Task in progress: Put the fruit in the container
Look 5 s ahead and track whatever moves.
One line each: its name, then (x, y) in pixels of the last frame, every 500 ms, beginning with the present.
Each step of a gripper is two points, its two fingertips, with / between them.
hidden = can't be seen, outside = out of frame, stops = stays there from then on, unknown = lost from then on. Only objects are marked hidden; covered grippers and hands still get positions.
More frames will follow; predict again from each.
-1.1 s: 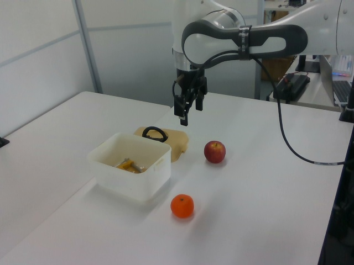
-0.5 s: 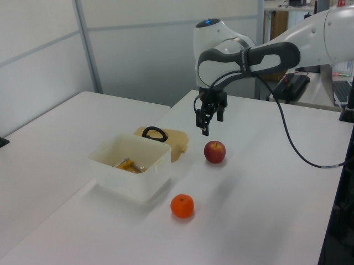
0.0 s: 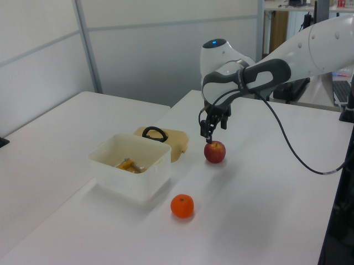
red apple: (215, 152) (215, 152) (214, 151) (210, 143) (190, 120) (159, 136) (145, 165) (140, 176) stops
orange: (182, 206) (182, 206) (182, 206) (182, 206) (182, 206) (182, 206) (182, 206) (182, 206) (182, 206) (182, 205) (176, 194)
gripper: (223, 129)/(210, 142) (226, 139)/(213, 153) (225, 146)/(213, 160) (221, 143)/(211, 156) (202, 115)/(188, 123) (172, 131)/(154, 137) (168, 142)/(147, 150) (175, 142)/(155, 154) (182, 175)/(167, 192) (192, 194)/(179, 215) (185, 191)/(174, 207)

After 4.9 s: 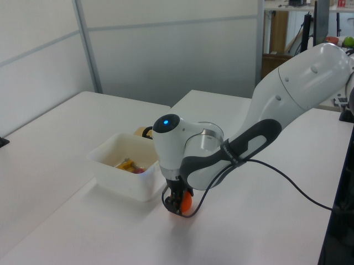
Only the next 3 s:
orange: (180, 202) (161, 166) (148, 145) (150, 163) (151, 168) stops
gripper: (190, 196)/(179, 213) (166, 164)/(151, 177) (159, 143)/(140, 151) (159, 146)/(136, 155) (170, 148)/(150, 162) (194, 139)/(180, 155) unknown

